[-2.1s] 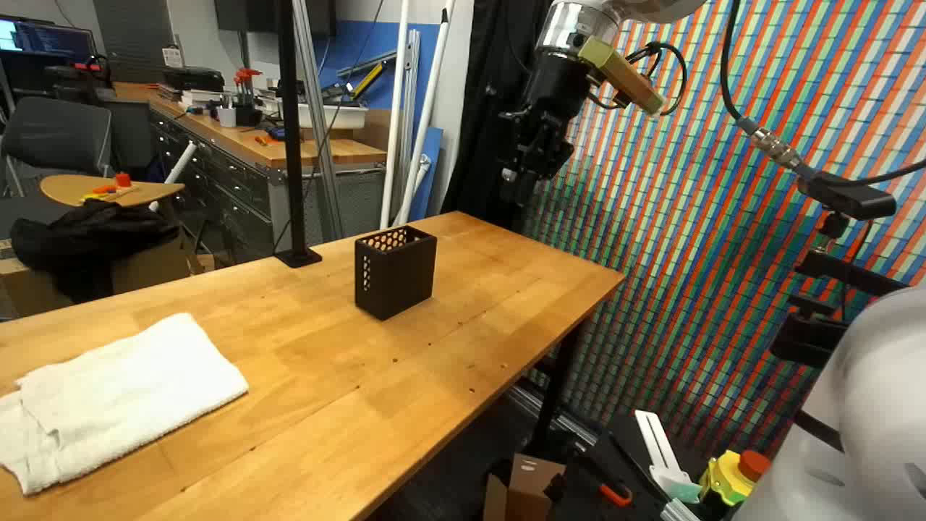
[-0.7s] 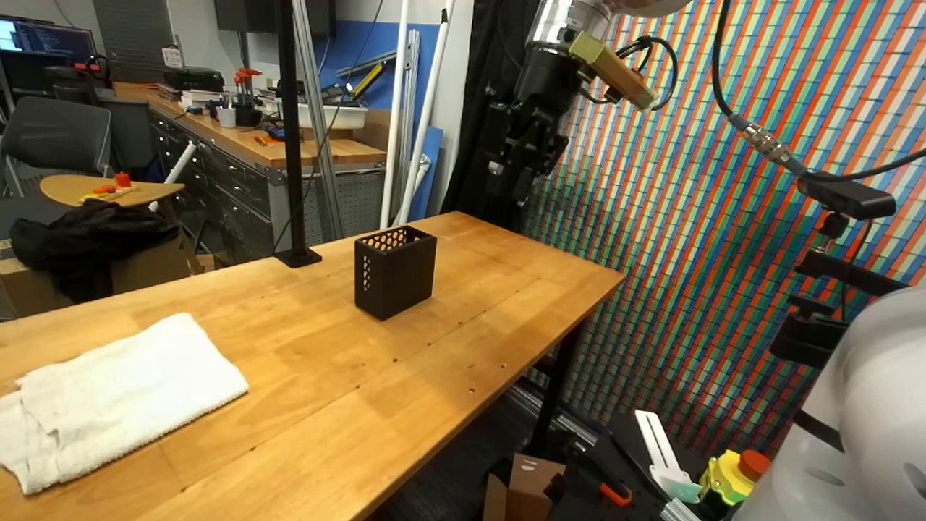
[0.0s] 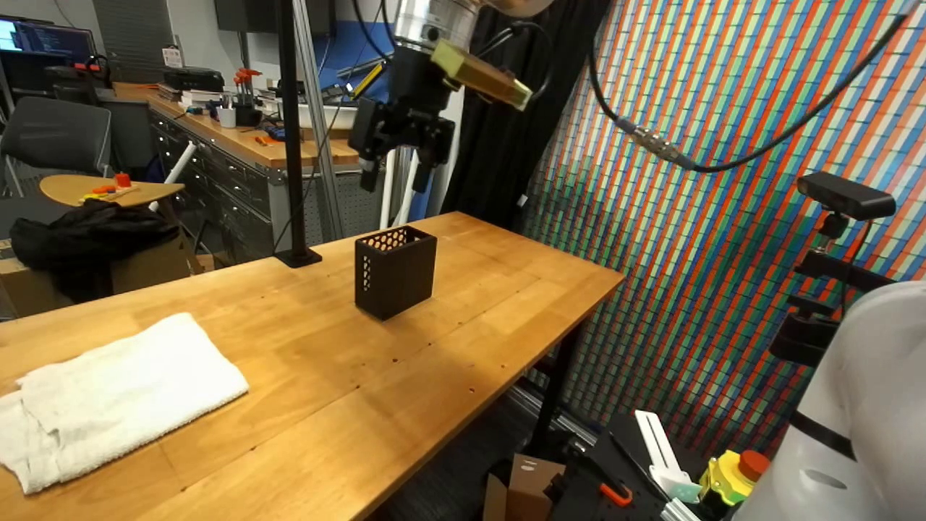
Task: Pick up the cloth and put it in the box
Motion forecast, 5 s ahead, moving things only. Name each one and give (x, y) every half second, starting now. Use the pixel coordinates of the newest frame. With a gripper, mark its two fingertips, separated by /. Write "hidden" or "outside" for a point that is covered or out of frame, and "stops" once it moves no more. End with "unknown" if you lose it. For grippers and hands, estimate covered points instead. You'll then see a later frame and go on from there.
white cloth: (116, 398) (116, 398) (116, 398) (116, 398) (116, 398) (116, 398) (116, 398) (119, 393) (136, 360) (201, 271) (299, 219)
gripper: (418, 190)/(372, 190) (297, 199)/(236, 212) (215, 237)/(143, 262) (178, 278)/(103, 309) (160, 320)/(86, 355) (149, 376)/(73, 419) (138, 393)/(88, 421) (114, 392)/(108, 394) (134, 340)/(134, 340) (197, 253)/(197, 253) (301, 204)/(301, 204)

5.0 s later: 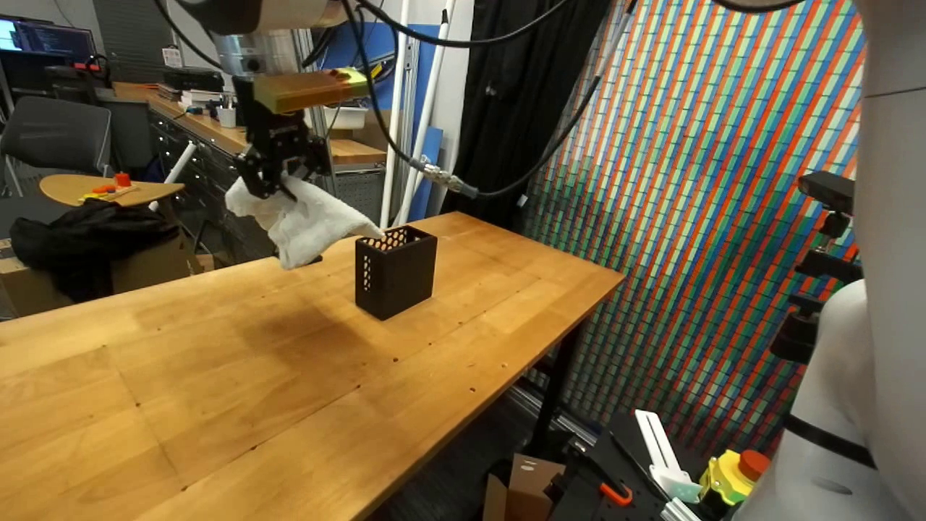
white cloth: (299, 219) (384, 201) (415, 204) (408, 224) (405, 237) stops
gripper: (301, 204)/(301, 204) (397, 188)/(397, 188) (413, 194)/(413, 194) (402, 218)/(402, 218) (397, 242)/(397, 242) (396, 254)/(396, 254) (397, 254)/(394, 255) (407, 244)/(388, 250) (417, 226)/(391, 237) (424, 197)/(403, 209) (413, 199)/(406, 203)

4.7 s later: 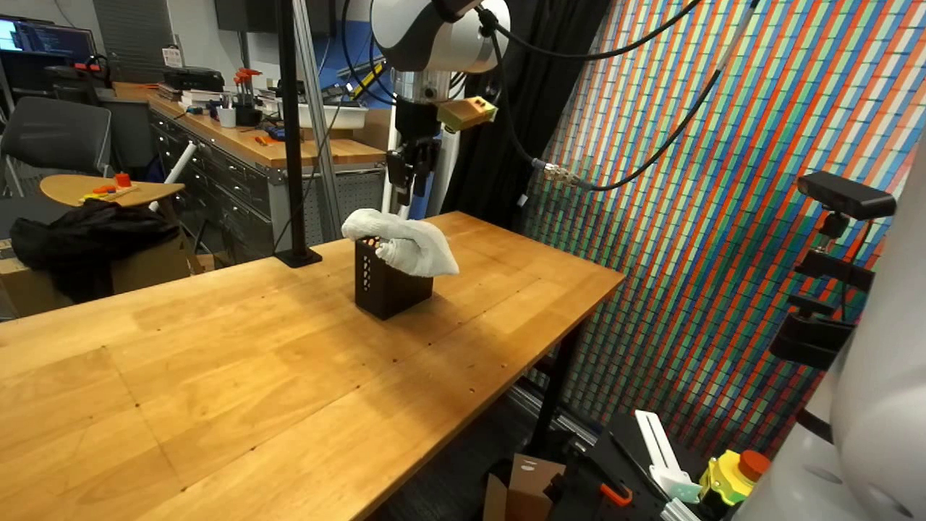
gripper: (420, 194)/(406, 203) (408, 205)/(407, 205) (405, 220)/(405, 220) (400, 236)/(399, 236) (403, 253)/(403, 253) (403, 264)/(403, 264) (402, 263)/(402, 263) (401, 230)/(400, 230) (425, 210)/(425, 210) (444, 216)/(444, 216) (453, 231)/(452, 232)

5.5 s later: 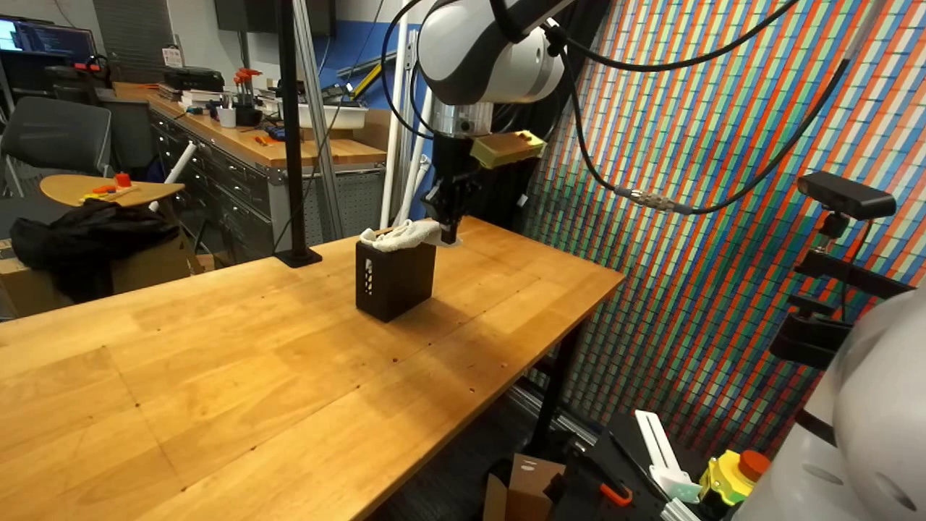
white cloth: (405, 252) (406, 249) (407, 246) (405, 249) (404, 252) (402, 256) (400, 260) (399, 264) stops
gripper: (449, 240)/(449, 240) (442, 232)/(442, 232) (436, 210)/(436, 211) (424, 211)/(423, 211) (413, 217)/(413, 217) (404, 229)/(404, 229) (402, 237)/(402, 237) (402, 248)/(402, 248) (399, 264)/(398, 264) stops

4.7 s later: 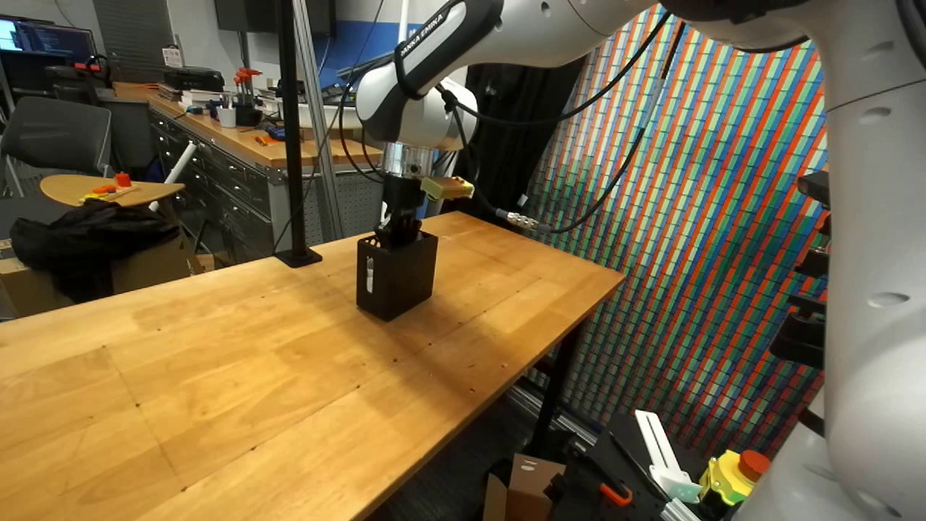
gripper: (396, 269)/(396, 269) (401, 261)/(401, 261) (409, 240)/(409, 240) (413, 223)/(412, 223) (411, 224)/(410, 224) (412, 232)/(412, 233) (416, 243)/(416, 244) (407, 252)/(406, 252) (401, 256)/(401, 256) (401, 265)/(400, 265) (393, 273)/(393, 273)

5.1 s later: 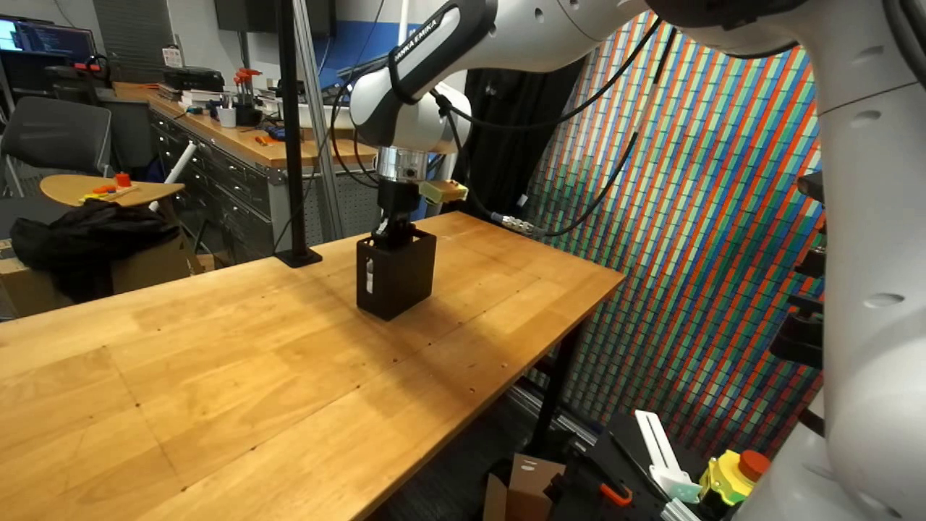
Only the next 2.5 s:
gripper: (392, 274)/(392, 274) (393, 276)/(392, 276) (399, 269)/(399, 269) (400, 246)/(400, 246) (416, 207)/(416, 207) (432, 175)/(427, 178)

